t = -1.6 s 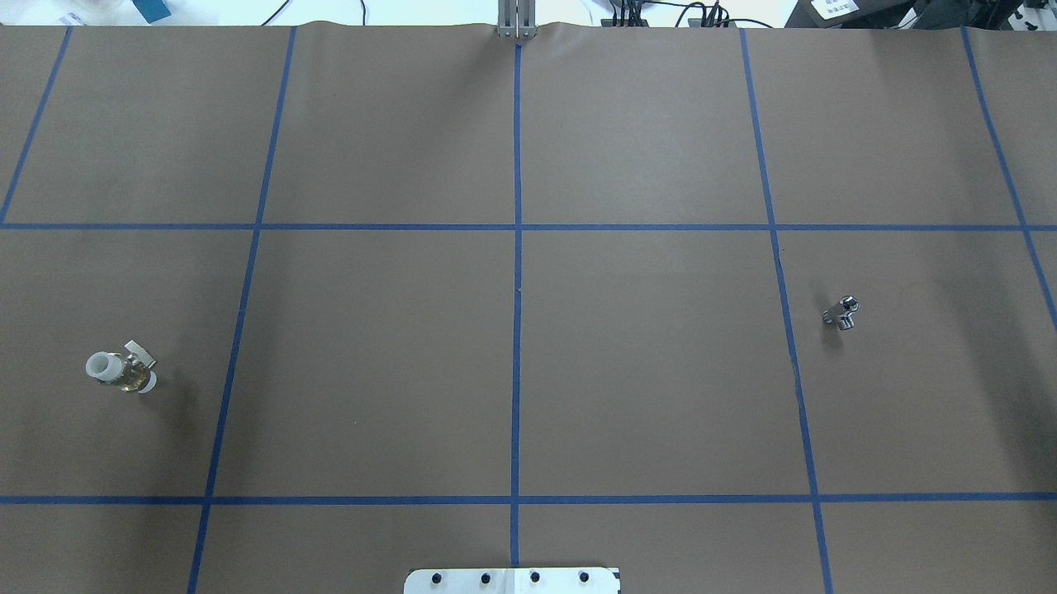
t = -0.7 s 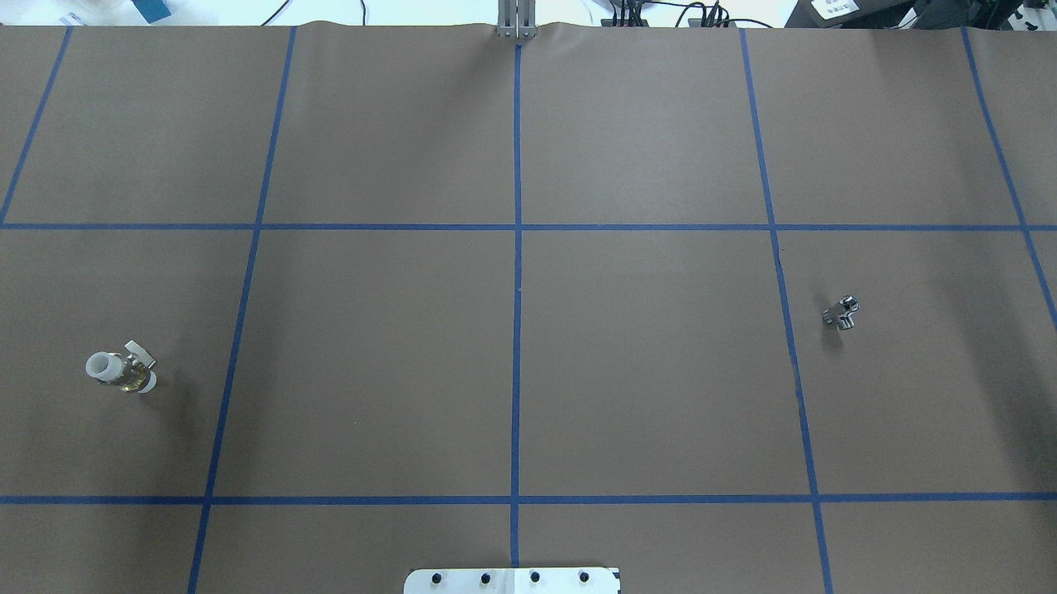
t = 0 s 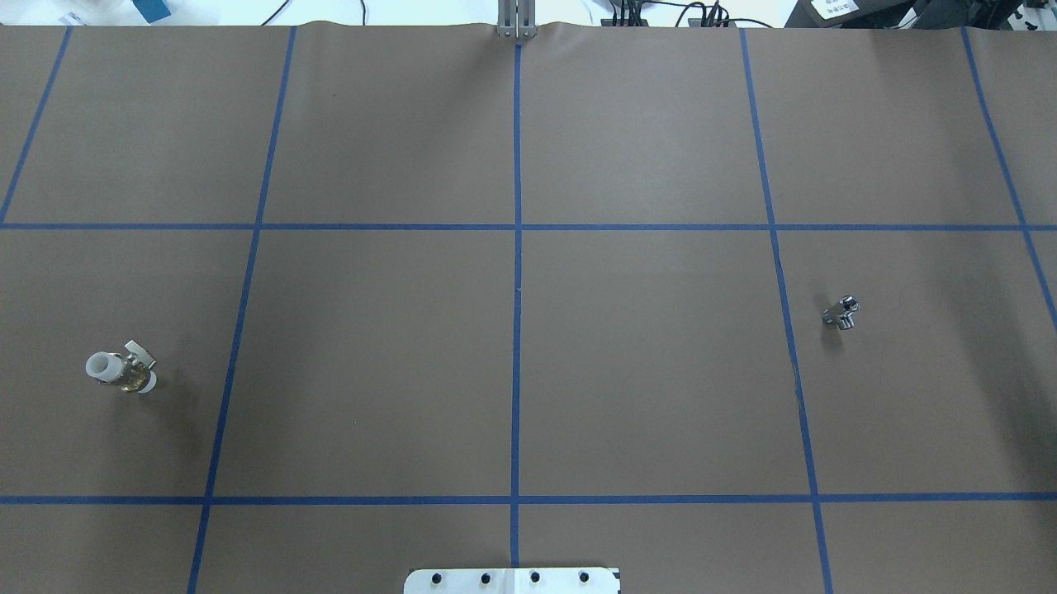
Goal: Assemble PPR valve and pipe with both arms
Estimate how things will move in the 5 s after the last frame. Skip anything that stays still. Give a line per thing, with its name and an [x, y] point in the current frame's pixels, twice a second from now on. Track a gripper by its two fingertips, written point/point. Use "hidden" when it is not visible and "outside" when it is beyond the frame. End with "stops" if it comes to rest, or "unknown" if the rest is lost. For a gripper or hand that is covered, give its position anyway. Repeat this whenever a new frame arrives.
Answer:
white and brass PPR valve: [122, 370] [122, 370] [122, 370] [122, 370] [122, 370] [122, 370] [122, 370] [122, 370] [122, 370] [157, 350] [306, 288]
robot's left gripper: outside outside/[7, 252] [16, 305]/[89, 309] [51, 344]/[118, 348] [64, 359]/[131, 364] [76, 369]/[139, 375] [88, 372]/[137, 377] [91, 373]/[135, 377] [101, 373]/[132, 377] [125, 357]/[157, 360] [281, 286]/[318, 285]

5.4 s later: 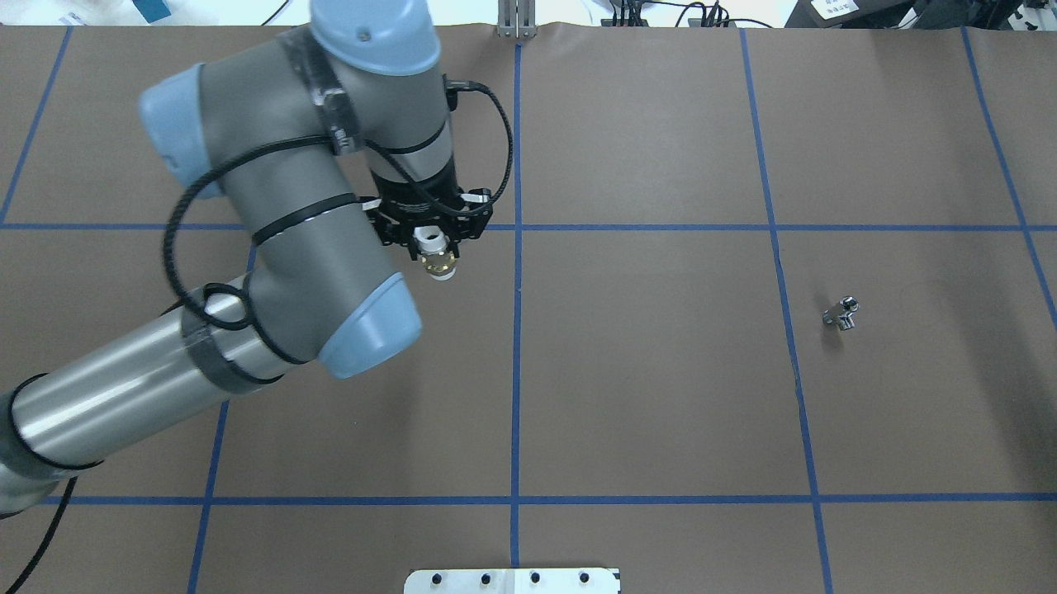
white and brass PPR valve: [434, 252] [497, 228] [511, 248] [515, 264] [515, 269] [517, 276] stops
robot's left gripper: [417, 252]/[452, 250] [481, 227]/[513, 225] [494, 249]/[524, 248] [498, 263]/[528, 263] [499, 269]/[528, 269] [499, 276]/[528, 275] [500, 279]/[529, 278] [487, 274]/[543, 274] [486, 261]/[548, 261] [407, 219]/[475, 218] [283, 214]/[352, 222]
robot's right gripper: outside outside outside outside outside outside outside outside outside outside [1015, 246]/outside

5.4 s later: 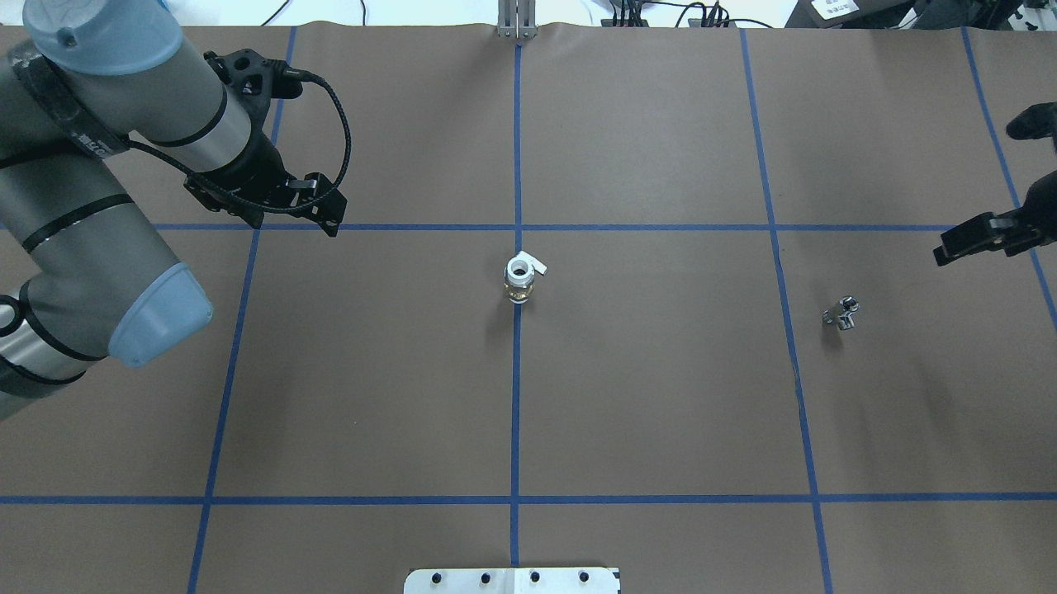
robot's right gripper: [927, 266]/[990, 257] [866, 284]/[927, 274] [842, 291]/[897, 283] [821, 297]/[879, 288] [813, 310]/[870, 300] [816, 317]/[868, 308] [821, 321]/[857, 315] [820, 321]/[854, 314] [820, 320]/[852, 314] [821, 320]/[850, 315] [830, 320]/[848, 316]

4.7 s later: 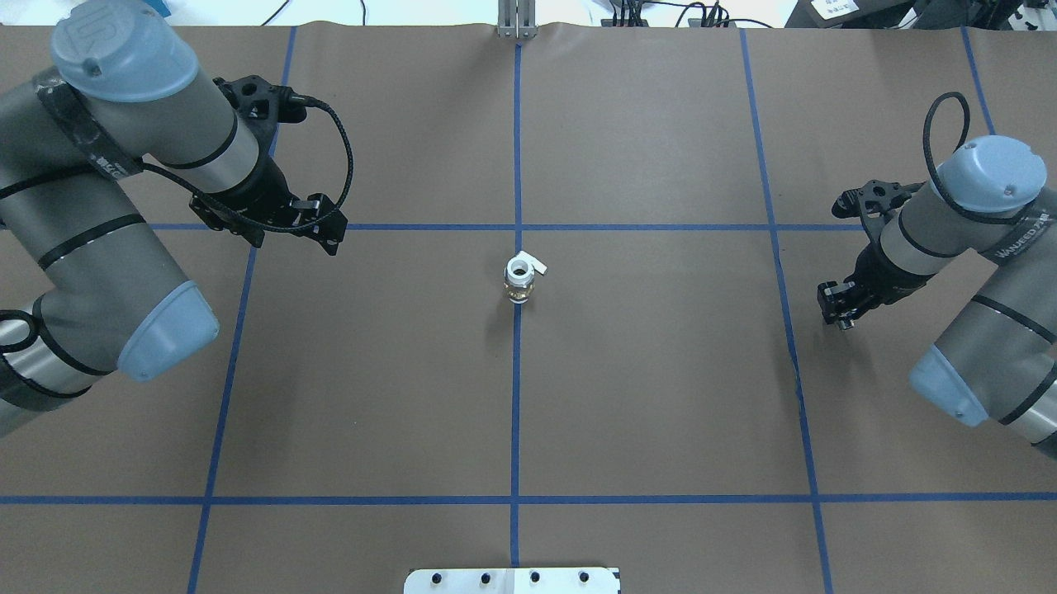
small chrome pipe fitting: [842, 314] [841, 298] [819, 232] [716, 187] [634, 191] [561, 209] [516, 225] [517, 237] [517, 240] [517, 245] [520, 249]
robot's left gripper: [264, 240]/[332, 248] [265, 240]/[333, 247] [258, 237]/[326, 246] [174, 210]/[241, 226] [70, 210]/[135, 229] [65, 211]/[128, 231] [69, 209]/[132, 229] stops
robot's right gripper: [824, 321]/[851, 316] [833, 312]/[850, 309] [811, 242]/[831, 241] [715, 185]/[736, 186] [566, 198]/[587, 201] [505, 221]/[525, 224] [505, 240]/[524, 243] [509, 249]/[528, 251] [507, 253]/[527, 255] [506, 259]/[525, 261] [510, 262]/[530, 264]

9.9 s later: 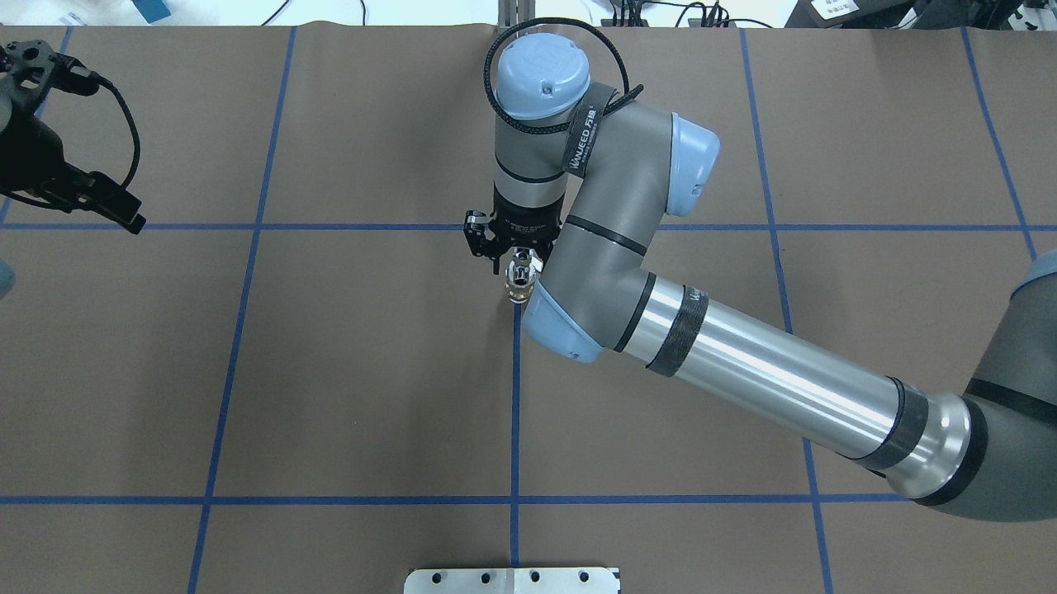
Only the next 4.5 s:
robot's left gripper: [74, 206]/[137, 226] [74, 206]/[137, 226] [74, 205]/[137, 226] [27, 186]/[92, 208] outside outside outside stops
robot's right gripper: [497, 270]/[540, 275] [489, 266]/[543, 272] [505, 231]/[574, 240] [645, 188]/[719, 187] [918, 163]/[991, 144] outside outside outside outside outside

